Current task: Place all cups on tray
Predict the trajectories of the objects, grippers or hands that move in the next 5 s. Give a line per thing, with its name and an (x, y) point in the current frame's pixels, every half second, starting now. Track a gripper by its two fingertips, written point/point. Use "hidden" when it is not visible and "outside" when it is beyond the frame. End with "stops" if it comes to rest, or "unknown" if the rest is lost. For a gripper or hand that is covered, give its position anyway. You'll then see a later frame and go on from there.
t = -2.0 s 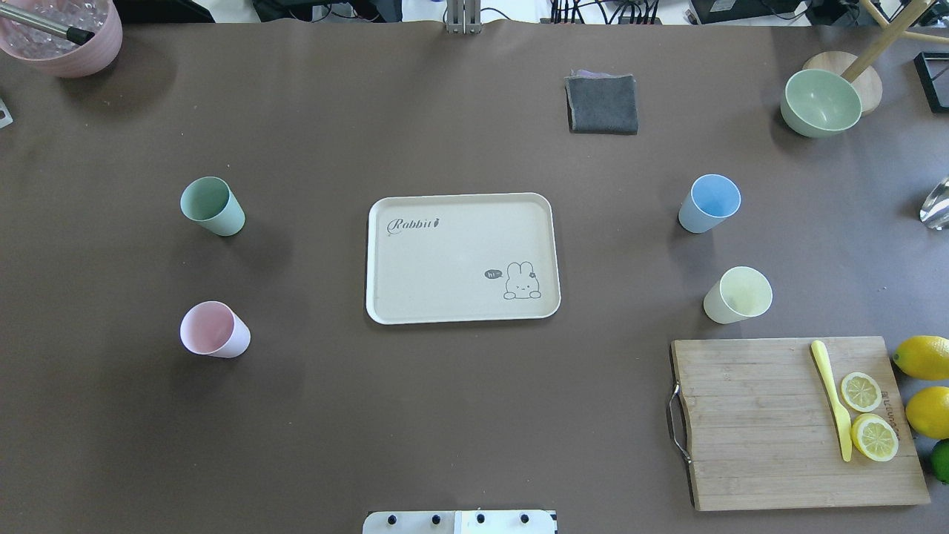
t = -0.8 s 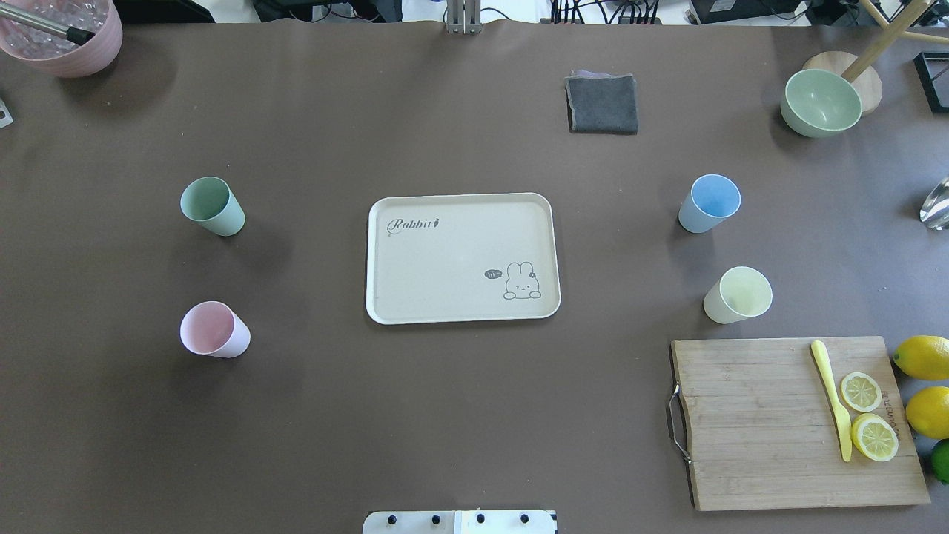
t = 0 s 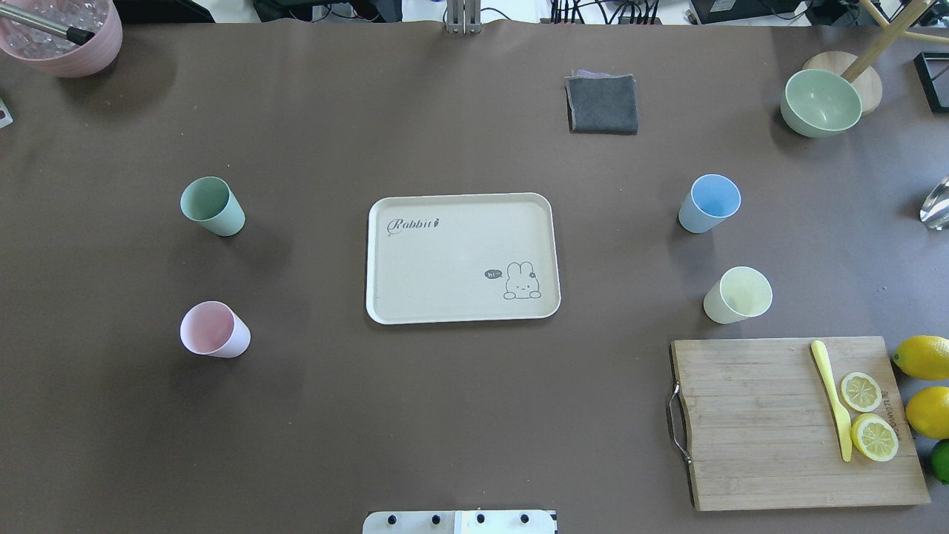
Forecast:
pale yellow cup: (737, 295) (737, 295) (737, 295) (737, 295) (737, 295) (737, 295) (736, 295) (732, 293) (708, 278) (638, 235) (581, 237)
robot's left gripper: outside outside outside outside outside outside outside outside outside outside outside/(51, 175)
robot's right gripper: outside outside outside (880, 185)/(942, 195) (771, 227)/(830, 235) (759, 275)/(815, 281) (750, 291)/(806, 297) (744, 302)/(771, 305) (730, 283)/(732, 283) (653, 241)/(655, 241) (582, 242)/(584, 243)

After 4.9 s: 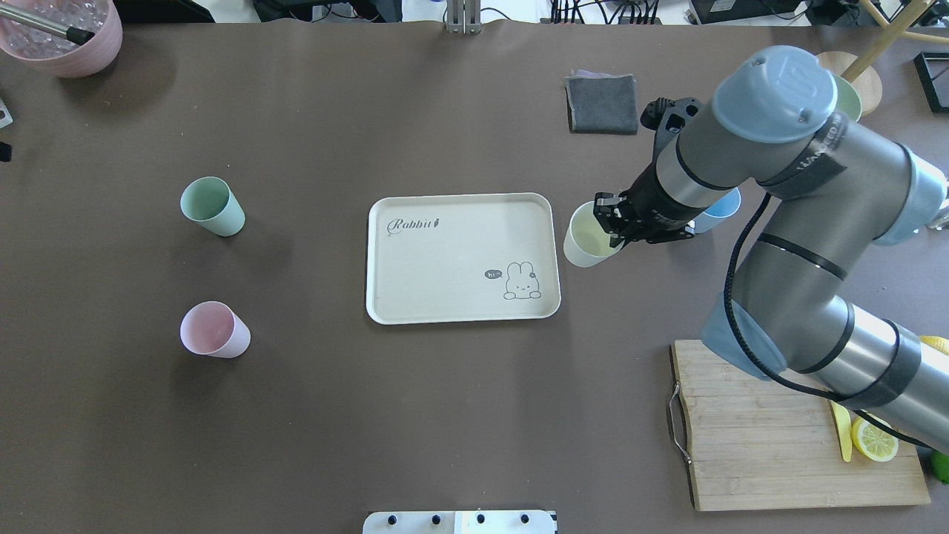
pale yellow cup: (593, 234) (525, 251) (513, 268) stops
pink cup: (215, 329) (215, 329) (215, 329) (215, 329) (215, 329) (215, 329) (216, 327) (217, 322) (227, 305) (282, 261) (336, 251)
robot's left gripper: outside/(36, 168) (15, 205)/(77, 200) (30, 237)/(92, 231) (47, 261)/(109, 256) (92, 309)/(155, 304) (133, 320)/(193, 316) (169, 329)/(208, 327) (199, 326)/(202, 325) (211, 298)/(213, 298) (285, 249)/(287, 249) (323, 255)/(325, 254)
robot's right gripper: (593, 242)/(595, 242) (545, 254)/(547, 255) (534, 272)/(536, 273) (518, 261)/(544, 267) (519, 215)/(575, 232) (546, 187)/(603, 207) (590, 170)/(649, 188) (635, 162)/(694, 178) (704, 169)/(763, 178) (732, 175)/(789, 180) (717, 182)/(771, 186)

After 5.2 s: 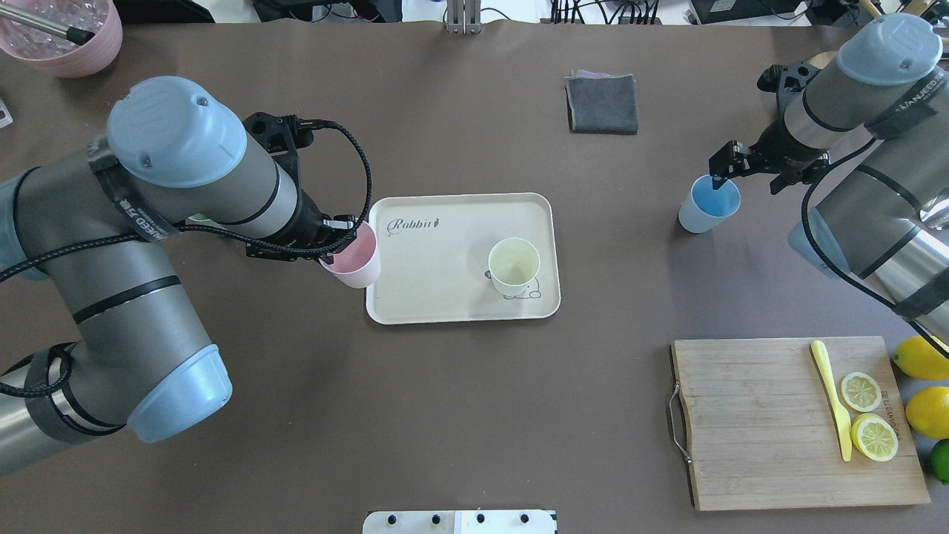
pink cup: (350, 254) (365, 273) (387, 282) (399, 279) stops
blue cup: (709, 203) (709, 203) (709, 203) (707, 203) (710, 181) (704, 172) (633, 185) (567, 196) (528, 199) (511, 206) (501, 213)
robot's left gripper: (327, 257)/(328, 257) (341, 276)/(343, 276) (360, 286)/(362, 285) (375, 282)/(377, 281) (381, 278)/(382, 278) (372, 279)/(398, 275) (332, 254)/(392, 246) (256, 195)/(318, 194) (164, 146)/(226, 155) (120, 146)/(180, 158) (125, 164)/(181, 173)
robot's right gripper: (716, 185)/(769, 189) (709, 202)/(762, 205) (716, 206)/(746, 208) (722, 205)/(731, 206) (728, 186)/(730, 186) (722, 172)/(724, 172) (653, 190)/(656, 191) (585, 203)/(587, 203) (545, 202)/(547, 202) (529, 215)/(531, 216) (517, 214)/(523, 216)

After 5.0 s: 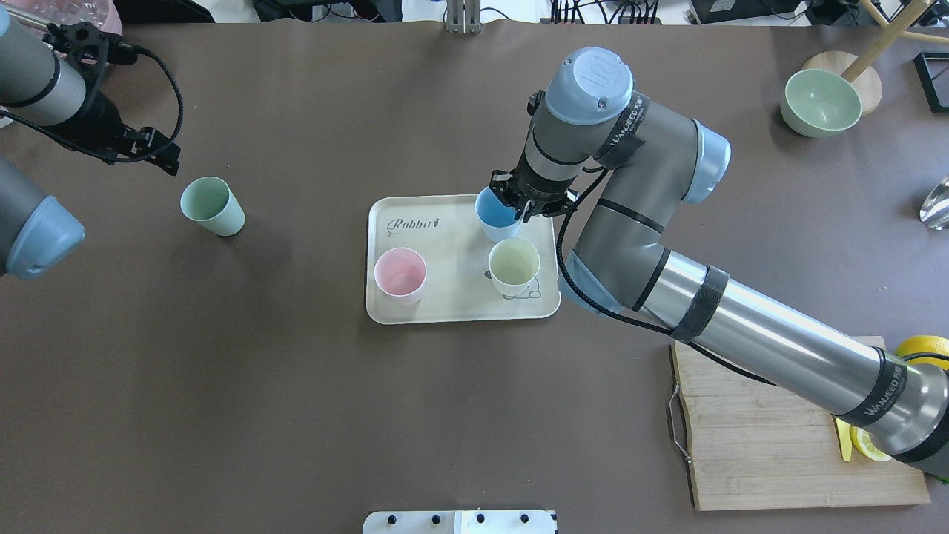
green cup: (212, 206) (212, 206) (214, 205) (240, 196) (298, 201) (357, 206) (401, 212) (408, 217) stops
robot's left gripper: (130, 167)/(186, 175) (160, 194)/(208, 198) (184, 211)/(218, 214) (226, 198)/(228, 198) (308, 188)/(310, 188) (368, 213)/(370, 213) (383, 214)/(385, 214) (387, 223)/(391, 223) (363, 202)/(406, 199) (265, 154)/(327, 155) (79, 97)/(147, 92)
robot's right gripper: (513, 212)/(525, 216) (495, 176)/(545, 194) (511, 141)/(566, 163) (566, 127)/(624, 146) (645, 137)/(703, 148) (693, 151)/(751, 157) (712, 159)/(770, 164) (725, 162)/(783, 165) (757, 166)/(815, 168) (839, 192)/(898, 191) outside

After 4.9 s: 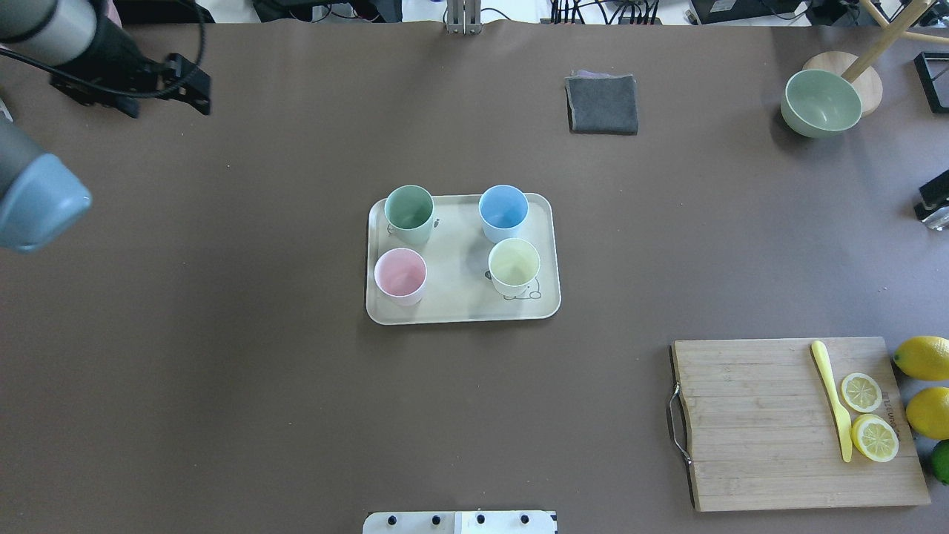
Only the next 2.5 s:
robot's left gripper: (117, 105)/(184, 102) outside/(14, 95) outside outside outside outside
robot's right gripper: (934, 216)/outside outside outside outside outside outside

